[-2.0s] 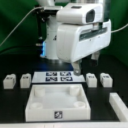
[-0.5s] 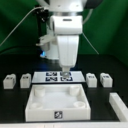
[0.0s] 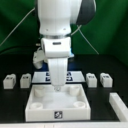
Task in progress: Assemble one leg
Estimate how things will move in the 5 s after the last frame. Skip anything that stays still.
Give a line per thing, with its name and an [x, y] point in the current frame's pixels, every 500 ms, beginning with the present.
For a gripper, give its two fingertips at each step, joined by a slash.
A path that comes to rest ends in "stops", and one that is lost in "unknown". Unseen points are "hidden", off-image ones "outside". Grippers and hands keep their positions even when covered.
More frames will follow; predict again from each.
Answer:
white square tabletop: [58, 103] [58, 103] [60, 104] [62, 105] [64, 107] [73, 108] [83, 109] [89, 110] stops
gripper: [58, 89]/[56, 79] [56, 93]/[55, 83] [56, 89]/[56, 87] [56, 88]/[56, 87] [57, 89]/[57, 88] [79, 93]/[79, 92] [81, 94]/[81, 93] [82, 97]/[80, 90] [82, 99]/[79, 88] [81, 99]/[80, 87] [92, 80]/[100, 72]

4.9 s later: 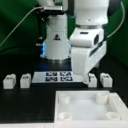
white table leg with tags: [106, 80] [106, 80] [106, 80] [106, 80] [106, 80] [106, 80] [107, 80] [108, 80] [108, 78] [107, 69] [106, 59]
gripper: [88, 82]/[95, 73] [101, 77]/[117, 72] [103, 75]/[123, 74] [102, 76]/[121, 76] [101, 76]/[120, 76] [103, 78]/[121, 78] [101, 81]/[119, 80] [106, 80]/[114, 80] [106, 80]/[114, 80] [106, 78]/[114, 78] [101, 58]/[111, 57]

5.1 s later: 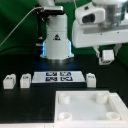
white table leg with tags: [106, 57] [109, 60] [121, 45] [116, 58] [120, 62] [116, 79] [114, 96] [115, 99] [115, 101] stops
gripper: [102, 56]/[112, 55] [104, 56]/[114, 54] [114, 40]/[126, 38] [110, 52]/[122, 51] [113, 55]/[126, 54] [109, 73]/[122, 72] [107, 90]/[119, 89] [109, 94]/[121, 93] [109, 96]/[120, 94] [101, 99]/[127, 95] [101, 99]/[127, 95]

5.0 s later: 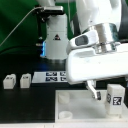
white table leg with tags: [115, 101] [115, 101] [115, 101] [115, 101] [114, 101] [113, 102] [113, 102] [114, 103] [115, 103] stops
gripper: [101, 99]/[127, 95] [102, 99]/outside [103, 95]/outside [102, 98]/[127, 92] [107, 97]/[120, 94] [108, 98]/[120, 99] [109, 97]/[119, 100] [111, 96]/[118, 102] [103, 97]/[127, 102] [102, 99]/outside [108, 99]/[121, 98]

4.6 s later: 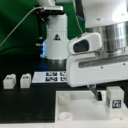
gripper: [101, 100]/outside [108, 99]/[121, 98] [114, 97]/[122, 101] [113, 97]/[122, 103] [103, 97]/outside [102, 100]/outside [108, 99]/[122, 99] [112, 97]/[118, 101] [110, 96]/[119, 104] [102, 98]/[127, 103] [101, 102]/outside

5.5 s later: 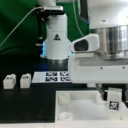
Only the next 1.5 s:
gripper: [109, 100]/[122, 100] [110, 98]/[119, 102] [115, 97]/[117, 103] [116, 95]/[117, 106]

